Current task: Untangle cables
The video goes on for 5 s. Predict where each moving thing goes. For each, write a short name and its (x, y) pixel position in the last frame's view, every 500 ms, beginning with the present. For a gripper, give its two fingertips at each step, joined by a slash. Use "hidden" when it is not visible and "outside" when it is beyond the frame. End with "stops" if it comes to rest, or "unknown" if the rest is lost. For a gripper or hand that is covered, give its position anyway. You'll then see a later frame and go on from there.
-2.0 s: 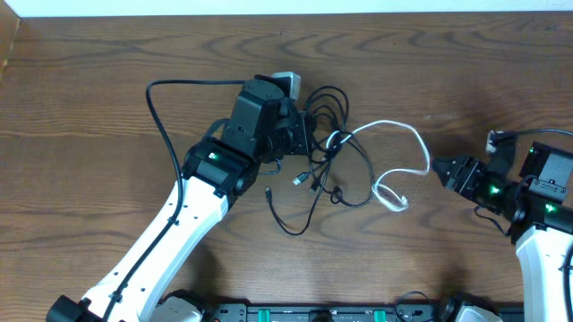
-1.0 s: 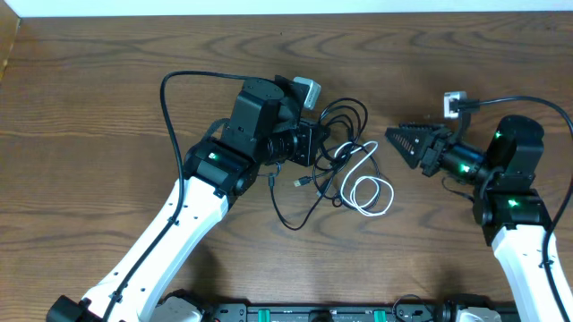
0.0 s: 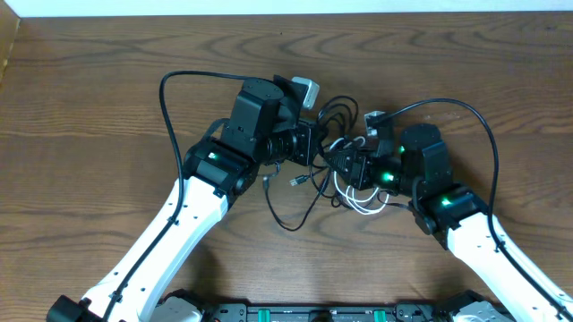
white cable: (359, 179) (362, 180) (364, 181) (364, 181) (368, 183) (365, 181) (350, 171) (362, 171) (366, 169) (370, 165) (360, 165)
left gripper: (324, 137)/(323, 142) (326, 138)/(325, 143) (329, 141)/(328, 146) (331, 144)/(330, 149) (327, 146)/(326, 151) (318, 146)/(317, 152) (317, 142)/(316, 147) (330, 140)/(329, 145) (332, 140)/(331, 146) (335, 138)/(334, 144) (326, 130)/(325, 136)
right gripper: (326, 153)/(325, 159) (330, 148)/(329, 154) (334, 146)/(333, 152) (338, 147)/(338, 153) (339, 151)/(338, 156) (340, 153)/(339, 158) (346, 150)/(346, 155) (343, 159)/(343, 165) (352, 165)/(351, 173) (365, 171)/(363, 179) (408, 166)/(406, 172)

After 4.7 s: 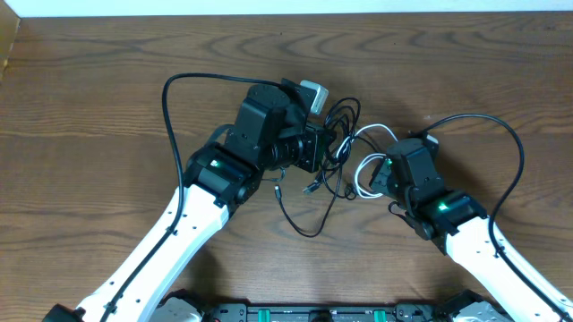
black cable: (336, 159) (320, 153) (312, 151) (310, 152) (312, 154) (316, 157) (318, 157) (325, 158) (328, 161) (327, 164) (325, 167)
white cable: (371, 163) (352, 167) (338, 174) (334, 175) (337, 174) (341, 174) (342, 172) (347, 163) (350, 159) (352, 165) (355, 171)
left gripper: (336, 136)/(335, 141) (319, 126)/(319, 132) (313, 123)/(313, 128) (314, 120)/(314, 125) (318, 119)/(318, 125) (325, 121)/(325, 126) (328, 123)/(328, 128) (334, 128)/(334, 133) (332, 131)/(331, 136) (329, 138)/(328, 143) (325, 144)/(324, 150)
right gripper: (373, 174)/(372, 181) (430, 161)/(429, 167) (428, 147)/(427, 152) (376, 147)/(374, 155) (341, 149)/(340, 159) (326, 146)/(325, 155) (324, 143)/(323, 150) (327, 146)/(326, 152) (330, 148)/(329, 154) (334, 151)/(334, 157) (339, 154)/(339, 160)

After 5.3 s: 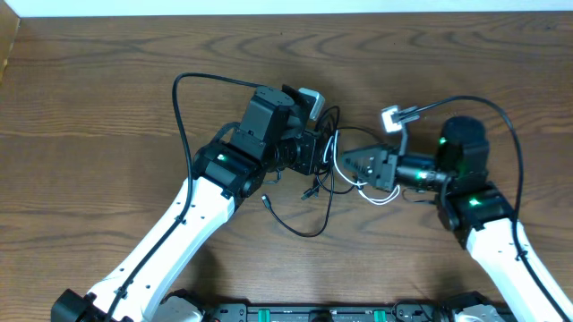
black cable: (324, 169) (331, 169) (343, 173) (341, 175) (353, 170) (374, 162) (380, 160) (365, 168) (367, 170) (373, 180) (383, 182)
white cable: (356, 174) (362, 174) (367, 164) (362, 160) (370, 155) (387, 147) (401, 148) (396, 156) (397, 161) (404, 177) (411, 179)
left gripper: (323, 148)/(322, 154) (333, 152)/(331, 158) (354, 165)/(353, 170) (363, 172)/(362, 177) (351, 157)/(350, 161) (324, 131)/(324, 135) (296, 121)/(296, 125) (322, 138)/(322, 142) (339, 156)/(338, 161) (351, 161)/(350, 167) (371, 179)/(369, 186)
right gripper: (342, 156)/(342, 162) (342, 162)/(342, 169) (354, 156)/(354, 163) (350, 162)/(350, 168) (367, 160)/(367, 166) (398, 152)/(397, 157) (410, 151)/(409, 156) (385, 150)/(384, 154) (388, 154)/(387, 159) (409, 171)/(408, 175) (426, 189)/(425, 193)

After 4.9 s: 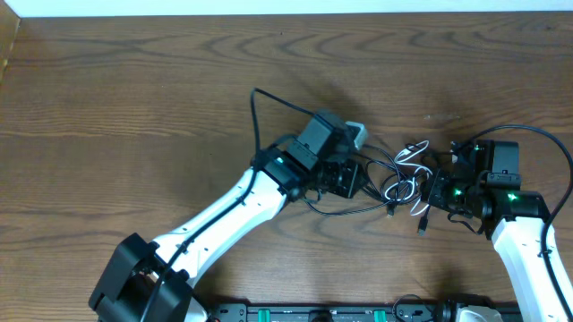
black cable: (381, 182) (386, 183) (389, 184) (389, 184) (392, 185) (392, 188) (393, 191) (393, 194) (394, 196) (375, 169) (363, 160)
white cable: (410, 177) (414, 184) (415, 185) (415, 185) (415, 185) (416, 186) (418, 187) (419, 187) (421, 188) (407, 176) (395, 175)
left gripper: (368, 177)/(366, 183) (380, 185)/(376, 195) (387, 187)/(380, 202) (391, 185)/(383, 201) (398, 187)/(388, 205) (400, 194)/(392, 209) (402, 198)/(396, 210) (404, 202)/(399, 212) (406, 207)/(402, 213) (377, 177)/(374, 183) (358, 165)/(356, 170)
right gripper: (424, 185)/(423, 190) (432, 197)/(431, 201) stops

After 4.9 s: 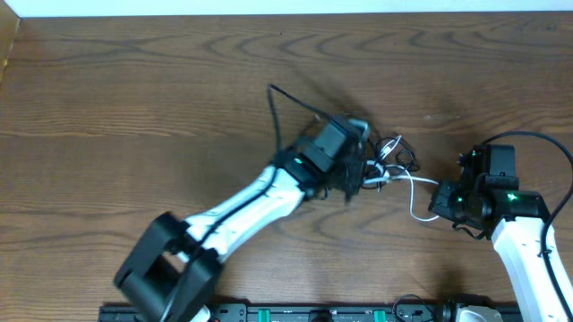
black cable: (369, 163) (338, 148) (357, 160) (351, 164) (342, 168) (328, 175) (313, 181) (310, 196) (309, 199) stops
white cable: (401, 176) (369, 168) (390, 170) (385, 165) (369, 143) (353, 140) (338, 137) (330, 157) (328, 161) stops
left gripper: (364, 171)/(362, 176) (337, 140)/(335, 146) (351, 143)/(350, 148) (350, 144)/(349, 150) (346, 145)/(345, 150) (340, 139)/(339, 145) (333, 134)/(332, 140) (338, 143)/(334, 166) (338, 145)/(334, 172) (336, 146)/(332, 173) (317, 146)/(314, 172)
right gripper: (432, 195)/(432, 199) (432, 195)/(432, 199) (433, 194)/(432, 199) (426, 187)/(426, 198) (406, 163)/(410, 178) (392, 161)/(394, 171) (378, 158)/(378, 164) (370, 152)/(370, 158) (343, 170)/(342, 178) (329, 174)/(329, 180) (336, 162)/(336, 167)

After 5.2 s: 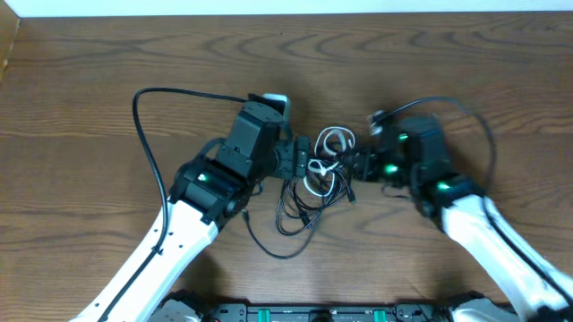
black cable: (309, 200) (374, 159) (381, 145) (364, 154) (370, 156) (376, 158) (377, 163) (354, 184) (334, 198) (328, 189) (330, 210)
white cable: (327, 161) (391, 120) (401, 101) (389, 105) (391, 104) (393, 104) (393, 109) (382, 137) (372, 158) (362, 156) (357, 168)
left gripper: (308, 145)/(305, 172) (303, 147)/(301, 172) (325, 145)/(322, 168) (355, 143)/(349, 162) (370, 139)/(365, 154) (385, 135)/(381, 146) (393, 132)/(391, 139) (376, 130)/(374, 137) (360, 131)/(358, 137) (351, 140)/(349, 146) (352, 140)/(350, 146)
right gripper: (340, 156)/(340, 161) (395, 88)/(394, 92) (403, 70)/(402, 74) (402, 69)/(401, 73) (401, 74)/(400, 78) (400, 79)/(399, 84) (402, 86)/(401, 90) (415, 97)/(414, 103) (423, 111)/(422, 118) (405, 135)/(405, 141) (373, 150)/(373, 156)

